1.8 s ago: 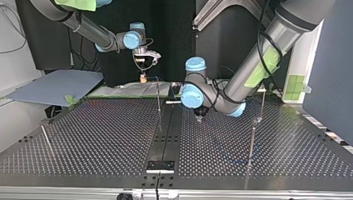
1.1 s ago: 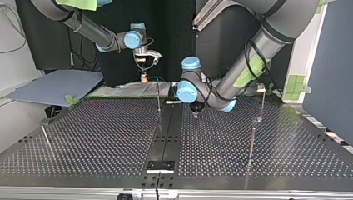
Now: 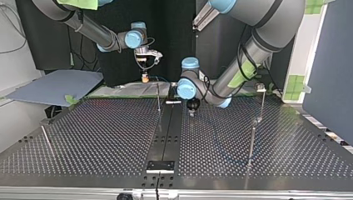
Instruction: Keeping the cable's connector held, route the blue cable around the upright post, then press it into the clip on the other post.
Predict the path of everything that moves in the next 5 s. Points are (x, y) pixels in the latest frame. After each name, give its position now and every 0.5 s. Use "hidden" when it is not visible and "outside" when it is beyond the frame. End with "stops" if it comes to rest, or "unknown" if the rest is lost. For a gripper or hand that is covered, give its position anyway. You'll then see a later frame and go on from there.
blue cable: (235, 156) (233, 152) (231, 149) (230, 145) (229, 144) (229, 143) stops
robot's left gripper: (193, 111) (185, 104) (182, 97) (174, 88) (169, 86) (169, 85) (168, 85) (169, 86) (165, 89) stops
robot's right gripper: (146, 78) (146, 78) (146, 78) (146, 78) (146, 78) (146, 78) (146, 78) (146, 78) (143, 79) (142, 82) (141, 85)

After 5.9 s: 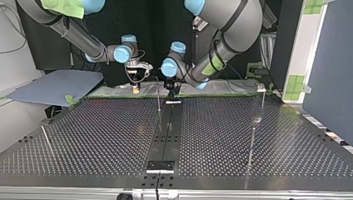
blue cable: (232, 139) (236, 137) (239, 134) (239, 130) (237, 121) (235, 111) (233, 103) (231, 99) (228, 94) (225, 91) (223, 90)
robot's left gripper: (167, 90) (171, 94) (175, 94) (173, 96) (173, 98) (175, 100) (171, 98) (173, 93) (168, 90) (165, 81) (163, 83)
robot's right gripper: (137, 89) (134, 91) (129, 93) (126, 96) (120, 96) (116, 97) stops

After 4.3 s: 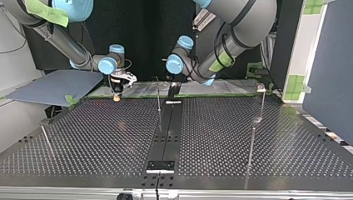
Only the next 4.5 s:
blue cable: (226, 91) (224, 90) (222, 89) (219, 87) (219, 85) (220, 82) (222, 81) stops
robot's left gripper: (166, 82) (163, 83) (163, 83) (155, 76) (165, 81) (175, 76) (180, 69) stops

